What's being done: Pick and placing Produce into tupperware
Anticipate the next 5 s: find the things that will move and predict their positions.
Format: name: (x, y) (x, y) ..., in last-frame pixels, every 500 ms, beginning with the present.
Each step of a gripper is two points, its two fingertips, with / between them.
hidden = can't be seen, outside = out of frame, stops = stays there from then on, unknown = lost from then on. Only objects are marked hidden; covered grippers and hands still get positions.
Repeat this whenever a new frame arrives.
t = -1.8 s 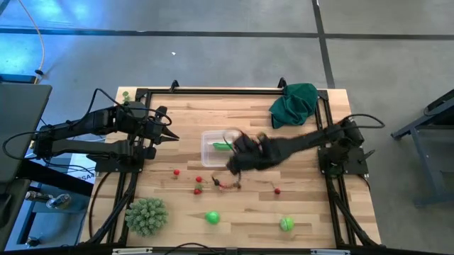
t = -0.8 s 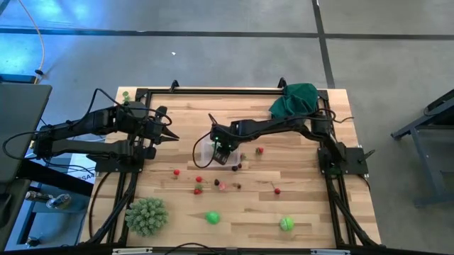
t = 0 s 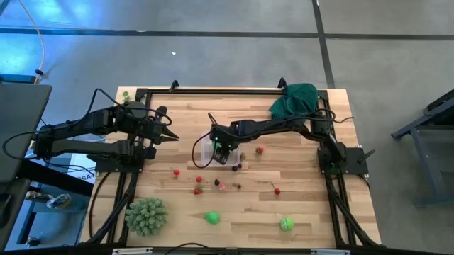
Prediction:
robot's right gripper: (219, 153)/(222, 146) (217, 147)/(220, 139) (242, 161)/(247, 153) (260, 188)/(267, 181) (281, 190)/(289, 185) (270, 190)/(277, 186) (271, 192)/(278, 188) (274, 194)/(281, 190) stops

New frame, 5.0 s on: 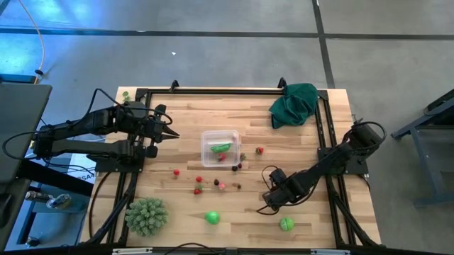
robot's right gripper: (275, 192)/(278, 191) (260, 178)/(263, 175) (225, 138)/(227, 135) (219, 146)/(221, 143) (219, 148)/(220, 145) (220, 142)/(221, 139) (221, 144)/(223, 142) (220, 144)/(222, 141) (219, 144)/(222, 140) (235, 151)/(238, 145) (272, 193)/(278, 191)

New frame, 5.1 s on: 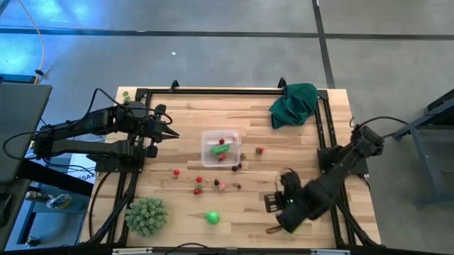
robot's right gripper: (277, 199)/(283, 198) (283, 212)/(290, 212) (284, 222)/(290, 221) (288, 227)/(295, 226) (284, 227)/(298, 227) (281, 224)/(298, 223) (279, 223)/(296, 222) (278, 224)/(294, 224) stops

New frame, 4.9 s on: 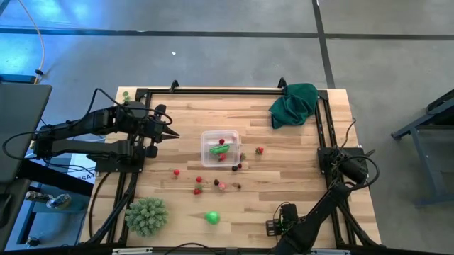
light green toy cabbage: (287, 224) (284, 222) (268, 209) hidden hidden (218, 140) (218, 141) (218, 141) (218, 141) hidden (219, 142)
robot's right gripper: (280, 225)/(292, 224) (277, 225)/(289, 223) (263, 211)/(273, 206) (239, 174)/(248, 165) (216, 141)/(223, 133) (212, 143)/(218, 136) (215, 145)/(221, 137) (214, 145)/(221, 137) (214, 145)/(221, 137) (218, 145)/(225, 134) (234, 154)/(244, 143)

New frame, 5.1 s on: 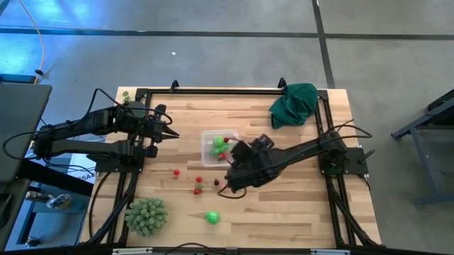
robot's right gripper: (239, 155)/(249, 144) (257, 149)/(268, 143) (254, 145)/(264, 142) (254, 151)/(263, 146) (254, 153)/(263, 148) (254, 152)/(263, 148) (256, 151)/(262, 148) (256, 151)/(261, 148) (251, 149)/(256, 146) (233, 143)/(236, 138) (228, 148)/(230, 142)

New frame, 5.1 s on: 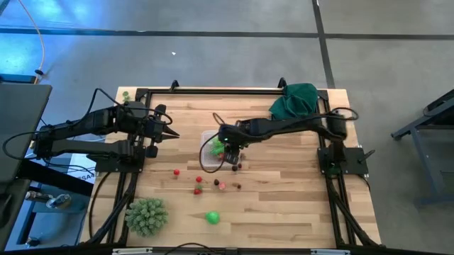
robot's right gripper: (227, 150)/(229, 143) (225, 155)/(227, 149) (225, 156)/(227, 150) (225, 157)/(227, 149) (222, 152)/(225, 143) (229, 125)/(234, 116) (239, 117)/(246, 112) (232, 124)/(241, 122) (233, 127)/(241, 124) (231, 132)/(239, 130) (231, 136)/(239, 135)

